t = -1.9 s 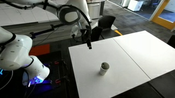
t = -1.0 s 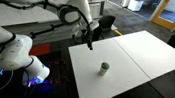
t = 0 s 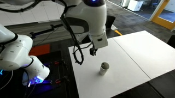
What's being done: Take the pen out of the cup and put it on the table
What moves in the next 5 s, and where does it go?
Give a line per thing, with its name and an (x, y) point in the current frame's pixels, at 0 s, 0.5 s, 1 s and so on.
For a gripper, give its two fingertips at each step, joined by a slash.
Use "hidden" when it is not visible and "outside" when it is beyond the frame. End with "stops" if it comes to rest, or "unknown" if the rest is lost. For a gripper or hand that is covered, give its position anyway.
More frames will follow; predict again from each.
gripper: (95, 55)/(101, 45) (95, 57)/(101, 48) (99, 59)/(106, 51) (101, 63)/(107, 55) (99, 64)/(105, 57) (99, 64)/(105, 57) (101, 65)/(107, 59) (101, 67)/(108, 61) (102, 67)/(105, 64) (103, 67)/(107, 65) (104, 66)/(107, 64)

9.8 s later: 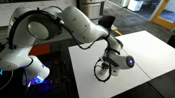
black and white marker pen: hidden hidden hidden hidden (106, 61) (106, 59) (105, 57) (105, 55) stops
gripper: (103, 66)/(104, 65) (103, 66)/(105, 65) (104, 65)/(106, 64) (105, 62)/(107, 61) (105, 59)/(106, 58) (104, 55)/(105, 54) (102, 54)/(103, 53) (102, 53)/(103, 52) (103, 53)/(104, 52) (105, 53)/(106, 51) (107, 54)/(108, 50)

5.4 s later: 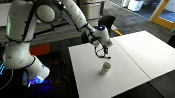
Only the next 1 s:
gripper: (108, 53)/(109, 47) (106, 51)/(108, 45) (103, 50)/(105, 43)

